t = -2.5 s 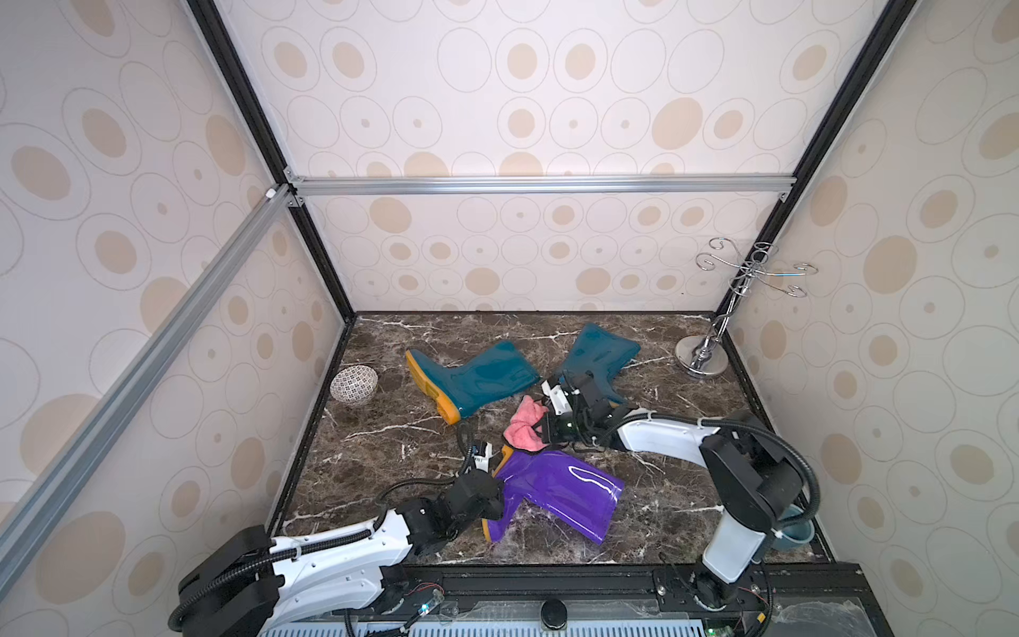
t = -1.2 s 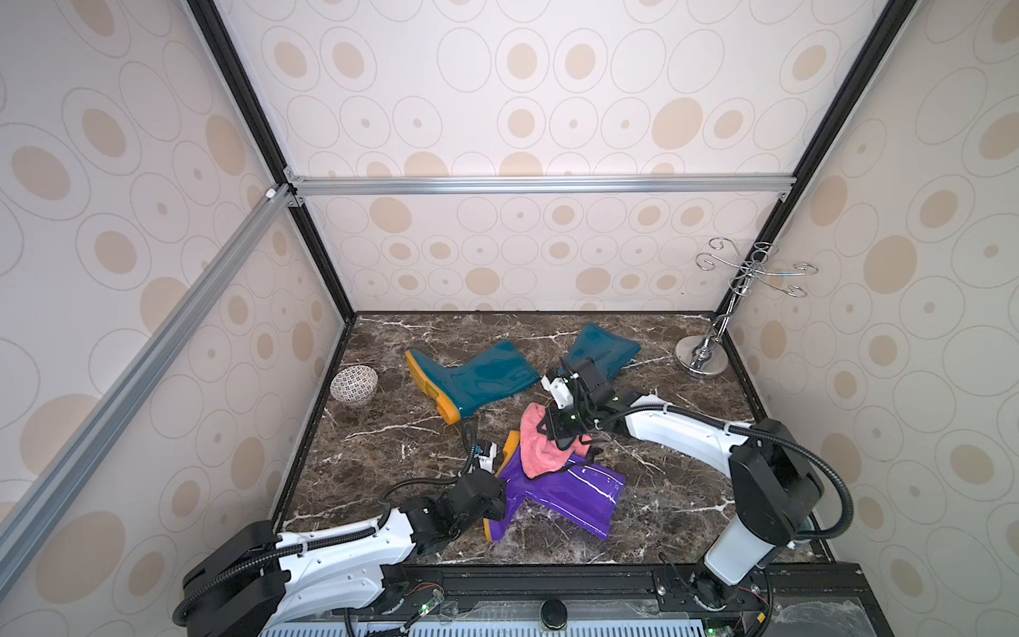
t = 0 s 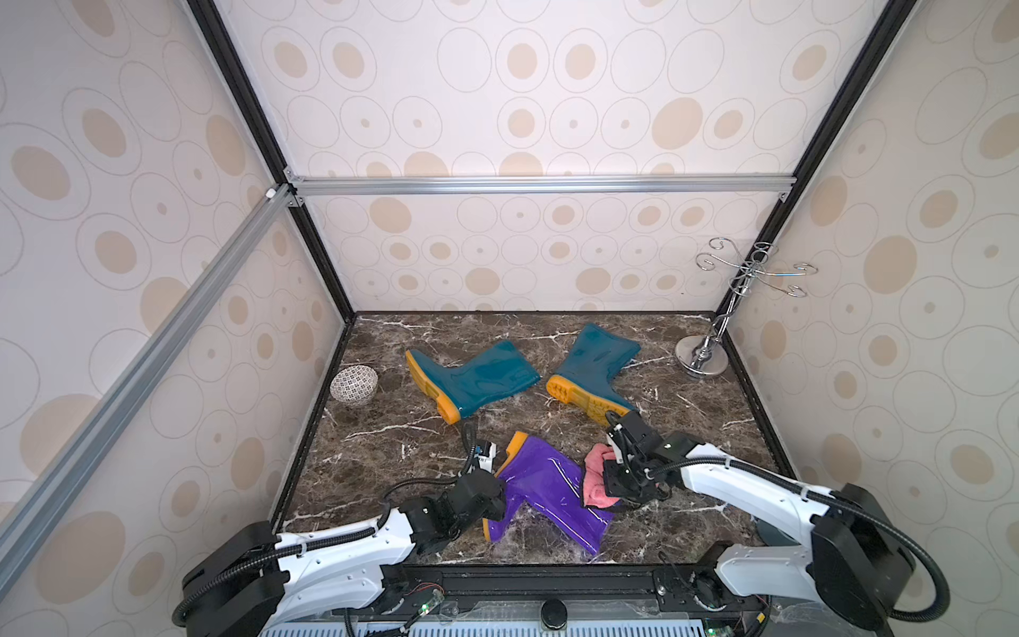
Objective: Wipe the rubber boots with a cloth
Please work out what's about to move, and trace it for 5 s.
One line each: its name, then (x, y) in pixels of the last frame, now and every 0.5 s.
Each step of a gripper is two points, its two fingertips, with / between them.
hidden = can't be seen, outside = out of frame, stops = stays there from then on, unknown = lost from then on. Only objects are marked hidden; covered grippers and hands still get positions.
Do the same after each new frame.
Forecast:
purple rubber boot: (548, 490) (553, 489) (549, 470) (524, 430) (479, 405) (502, 417) (529, 430) (561, 445) (557, 459) (546, 459) (535, 460)
pink cloth: (602, 476) (571, 446) (576, 424) (631, 412) (666, 403) (678, 412) (690, 419) (701, 419) (714, 413) (702, 410) (690, 407)
robot's left gripper: (499, 482)/(503, 483) (502, 481)/(506, 481) (493, 476)/(498, 476) (483, 416)/(488, 417) (457, 389)/(460, 392) (482, 396)/(483, 399) (547, 413)/(547, 416) (582, 433)/(582, 437) (568, 459)/(568, 463) (527, 451)/(527, 455) (524, 443)/(524, 446)
robot's right gripper: (610, 484)/(610, 484) (538, 416)/(539, 416) (587, 417)/(588, 417) (641, 403)/(642, 403) (680, 399)/(680, 399) (692, 412)/(693, 412) (697, 417)/(697, 417) (716, 417)/(717, 417) (724, 408)/(725, 408) (705, 403)/(706, 403) (691, 400)/(692, 400)

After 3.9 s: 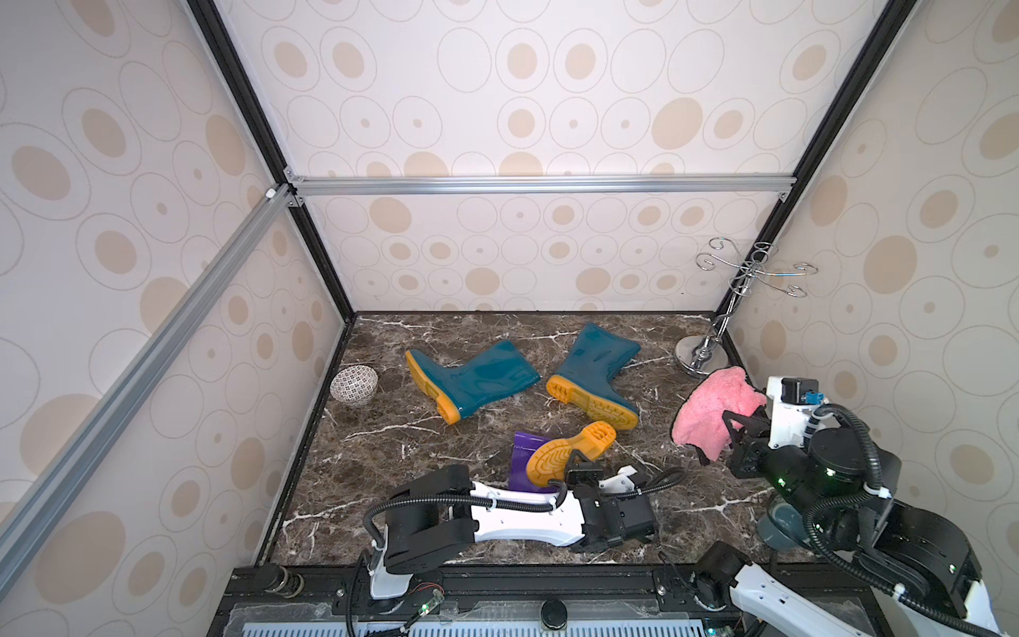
purple rubber boot: (559, 459) (548, 459) (537, 460) (531, 460) (535, 460) (540, 459) (546, 469) (551, 480) (559, 495) stops
pink cloth: (716, 414) (704, 411) (692, 408) (687, 408) (692, 411) (694, 411) (676, 417) (649, 434) (622, 456) (599, 460) (568, 458)
robot's left gripper: (575, 453)/(575, 457) (536, 454)/(537, 458) (516, 441)/(517, 444) (548, 451)/(548, 455) (554, 450)/(559, 474) (567, 439)/(582, 473) (572, 439)/(595, 478) (571, 453)/(598, 493) (545, 464)/(576, 501) (497, 476)/(531, 492) (482, 516)/(516, 518)
robot's right gripper: (727, 411)/(728, 411) (709, 405)/(710, 405) (692, 400)/(692, 400) (698, 405)/(698, 405) (700, 408)/(700, 408) (702, 408)/(703, 408) (678, 415)/(678, 415) (653, 429)/(653, 429) (634, 449)/(634, 449) (609, 446)/(609, 446) (569, 437)/(569, 437)

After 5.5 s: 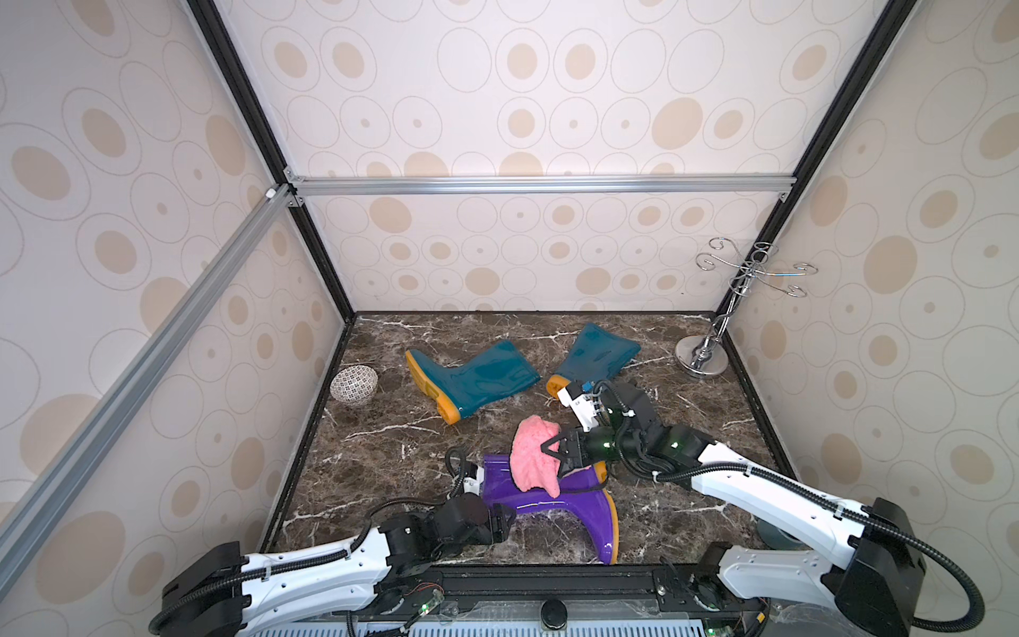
pink cloth: (537, 455) (525, 461) (513, 467) (530, 471) (582, 472) (554, 476) (508, 473) (539, 488) (570, 504) (587, 504) (577, 471)
robot's left gripper: (486, 516)/(513, 513) (494, 517)/(494, 517) (493, 511)/(493, 511) (492, 511)/(492, 511) (491, 508)/(491, 508) stops
robot's right gripper: (545, 447)/(545, 447) (549, 452)/(549, 452) (512, 459)/(513, 459) (529, 471)/(529, 471) (614, 462)/(614, 462) (553, 476)/(553, 476) (518, 467)/(519, 467) (625, 469)/(626, 469) (615, 508)/(616, 508) (608, 507)/(609, 507) (584, 455)/(584, 455)

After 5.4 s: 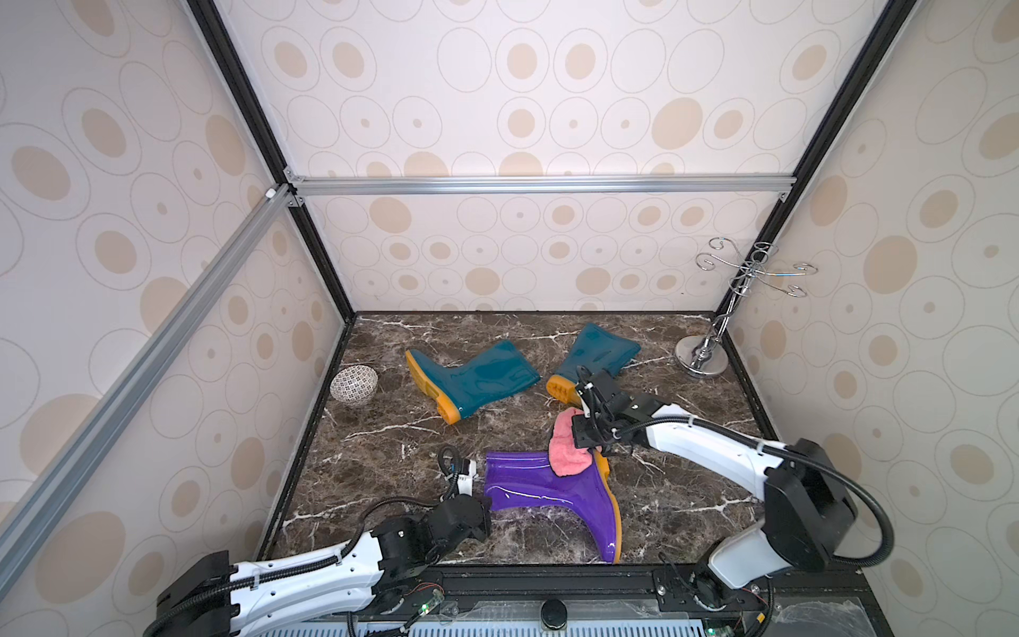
pink cloth: (570, 443) (580, 476) (592, 510) (556, 478) (505, 449) (549, 446) (581, 450) (551, 451) (521, 451) (567, 460) (577, 460)
robot's right gripper: (581, 431)/(582, 431) (599, 488)/(599, 487) (621, 518)/(621, 518) (564, 461)/(564, 461) (497, 440)/(497, 440) (560, 446)/(561, 446) (608, 449)/(608, 448) (552, 450)/(553, 450) (510, 447)/(510, 447) (585, 461)/(585, 461) (597, 513)/(598, 513)

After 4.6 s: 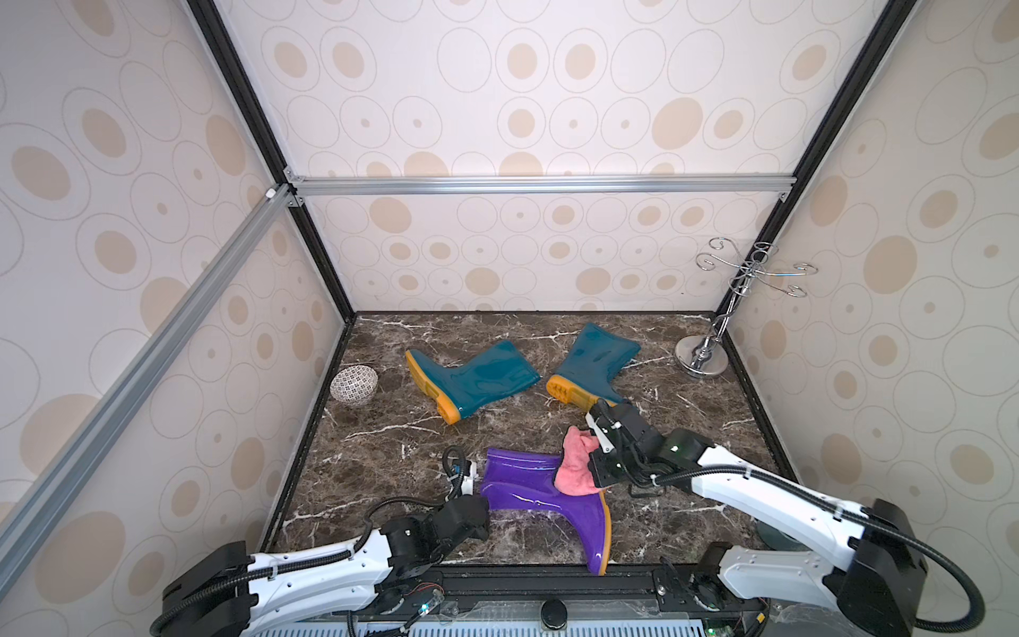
pink cloth: (580, 462) (576, 460) (573, 458) (576, 479) (572, 496) (556, 481) (537, 459) (580, 471) (560, 506) (567, 503) (573, 500)
robot's right gripper: (594, 464)/(594, 464) (599, 519)/(600, 519) (592, 484)/(592, 484) (592, 483)/(593, 483) (603, 524)/(603, 524) (525, 480)/(526, 480) (537, 462)/(538, 462) (592, 481)/(593, 480) (574, 522)/(574, 521) (556, 458)/(556, 458) (598, 492)/(598, 492)

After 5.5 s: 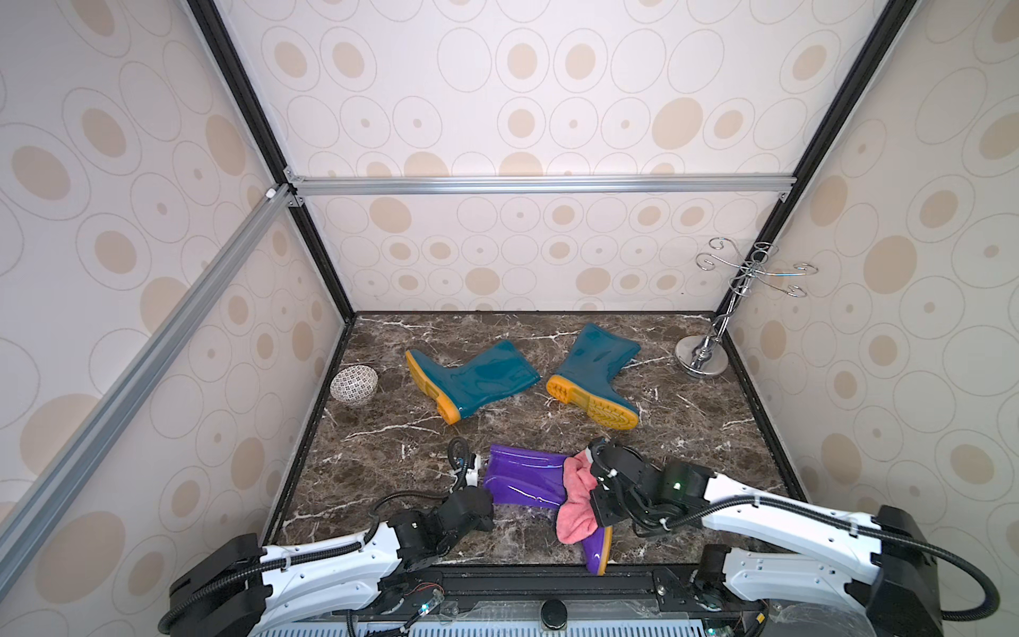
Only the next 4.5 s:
purple rubber boot: (554, 495) (554, 495) (554, 496) (554, 496) (554, 497) (554, 497) (555, 497) (559, 487) (561, 453) (531, 411)
pink cloth: (580, 497) (558, 471) (568, 458) (598, 454) (617, 455) (621, 459) (625, 457) (629, 455) (637, 447) (640, 442)
robot's left gripper: (487, 493)/(488, 493) (488, 493)/(488, 493) (487, 493)/(488, 493) (487, 493)/(488, 493) (481, 490)/(514, 494) (478, 499)/(513, 497) (486, 502)/(514, 501) (493, 494)/(494, 494) (516, 410)/(516, 410) (523, 383)/(523, 383)
robot's right gripper: (597, 499)/(597, 499) (555, 455)/(556, 455) (536, 464)/(537, 464) (611, 472)/(611, 472) (630, 454)/(631, 454) (634, 453)/(635, 453) (638, 453)/(639, 453) (640, 452)/(641, 451) (653, 444)/(653, 444) (656, 440)/(657, 439)

